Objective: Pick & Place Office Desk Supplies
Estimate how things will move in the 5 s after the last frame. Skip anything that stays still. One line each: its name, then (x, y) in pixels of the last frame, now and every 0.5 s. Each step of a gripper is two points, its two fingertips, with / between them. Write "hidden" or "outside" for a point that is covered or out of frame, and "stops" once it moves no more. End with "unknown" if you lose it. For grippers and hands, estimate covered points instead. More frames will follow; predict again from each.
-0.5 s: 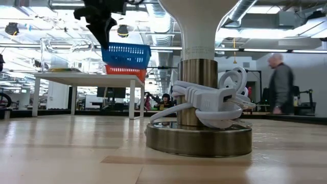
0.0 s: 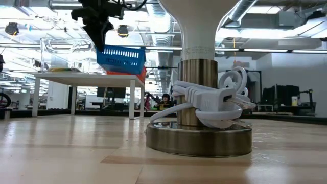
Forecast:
blue plastic basket: (121, 59) (119, 62) (117, 64) stops
robot's left gripper: (102, 52)/(102, 52) (96, 58)/(96, 58) (97, 59)/(97, 59) (97, 47)/(96, 48) (109, 5)/(109, 1) (93, 11)/(93, 10) (85, 39)/(85, 39) (87, 48)/(87, 48) (89, 57)/(89, 57) stops

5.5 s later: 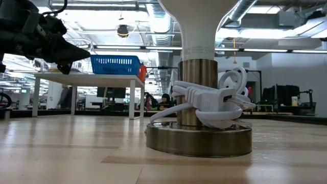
robot's right gripper: outside outside (271, 16)/(260, 28) (269, 39)/(260, 49) (266, 48)/(258, 53) stops

